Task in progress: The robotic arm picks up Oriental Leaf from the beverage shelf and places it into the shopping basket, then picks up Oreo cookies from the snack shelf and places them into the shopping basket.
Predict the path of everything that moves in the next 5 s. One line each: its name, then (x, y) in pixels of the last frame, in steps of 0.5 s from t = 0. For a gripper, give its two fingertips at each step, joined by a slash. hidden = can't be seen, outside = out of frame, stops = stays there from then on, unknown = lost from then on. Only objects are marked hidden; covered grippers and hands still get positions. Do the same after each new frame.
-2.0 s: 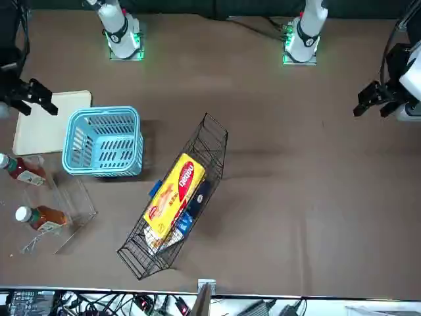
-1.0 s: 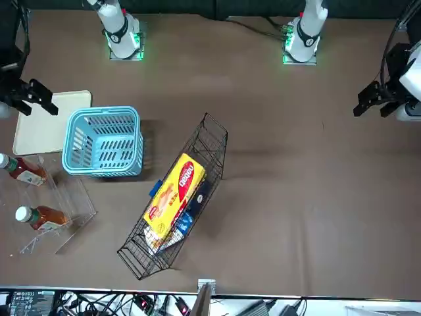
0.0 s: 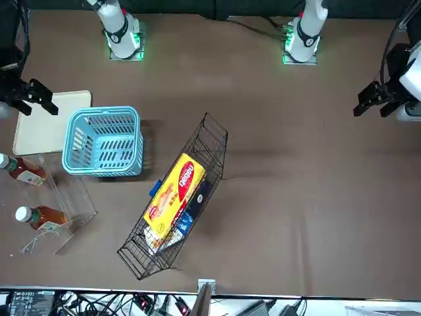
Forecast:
left gripper: (55, 113)/(28, 113) (49, 113)/(20, 116) (27, 121)/(2, 128) (4, 126)/(0, 135) outside outside outside (14, 158)/(0, 174) (20, 159)/(1, 175) (24, 159)/(3, 176) (24, 160)/(4, 175)

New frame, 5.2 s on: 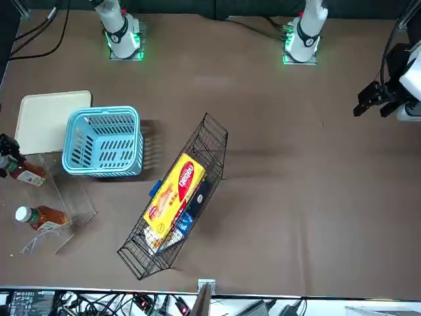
Oriental Leaf tea bottle: (24, 171) (24, 171) (20, 167) (11, 151) (15, 133) (37, 123) (59, 114) (73, 127) (88, 137) (96, 143) (101, 148)
left gripper: (24, 160)/(5, 175) (20, 161)/(7, 172) (16, 157)/(4, 168) (7, 149)/(0, 160) outside outside (56, 103)/(41, 109) (72, 117)/(58, 123) (88, 129)/(76, 134) (96, 136)/(85, 141) (102, 140)/(90, 146)

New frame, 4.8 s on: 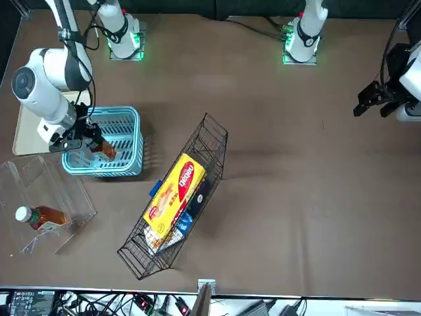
left gripper: (101, 140)/(91, 146) (103, 141)/(89, 146) (85, 130)/(61, 134) (73, 113)/(48, 117) (84, 110)/(59, 119) (96, 116)/(73, 129) (108, 125)/(89, 145) (120, 134)/(105, 160) (127, 142)/(112, 168) (134, 149)/(120, 175) (142, 157)/(129, 182)

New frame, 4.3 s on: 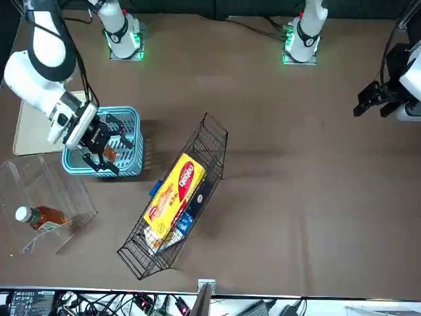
left gripper: (132, 147)/(118, 172) (139, 154)/(126, 180) (147, 162)/(134, 187) (154, 170)/(141, 195) (158, 175)/(144, 200) (162, 177)/(149, 201) (166, 178)/(151, 202) (165, 181)/(151, 203) (163, 183)/(149, 207) stops

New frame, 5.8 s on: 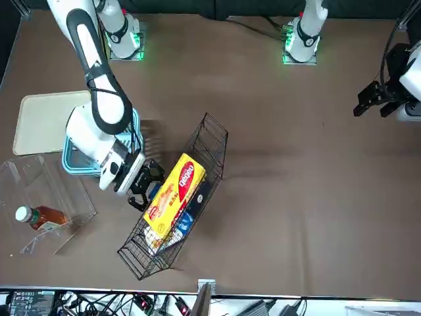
blue Oreo cookie box: (172, 207) (171, 208) (170, 209) (168, 207) (157, 192) (138, 171) (116, 158) (91, 144) (72, 132) (72, 125) (75, 117)
left gripper: (163, 186)/(151, 205) (162, 187)/(150, 205) (161, 186)/(149, 204) (160, 183)/(147, 202) (150, 167)/(136, 188) (131, 144)/(116, 165) (107, 128)/(90, 151) (79, 115)/(63, 139) (61, 106)/(44, 128) (64, 101)/(45, 119) (70, 98)/(49, 111)

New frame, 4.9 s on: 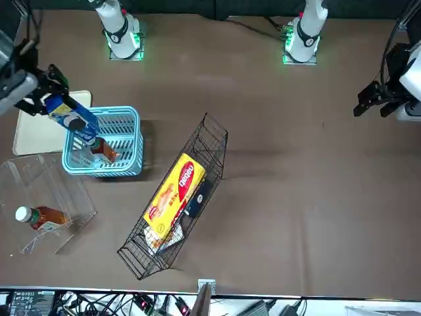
blue Oreo cookie box: (72, 118) (86, 111) (99, 115) (107, 128) (112, 135) (116, 140) (120, 145) stops
left gripper: (66, 97)/(46, 112) (88, 100)/(66, 107) (101, 108)/(82, 113) (109, 120)/(91, 125) (114, 127)/(97, 131) (120, 133)/(102, 136) (126, 138)/(108, 140) (117, 137)/(97, 140) (109, 136)/(86, 140) (98, 126)/(72, 130) (78, 111)/(51, 114)

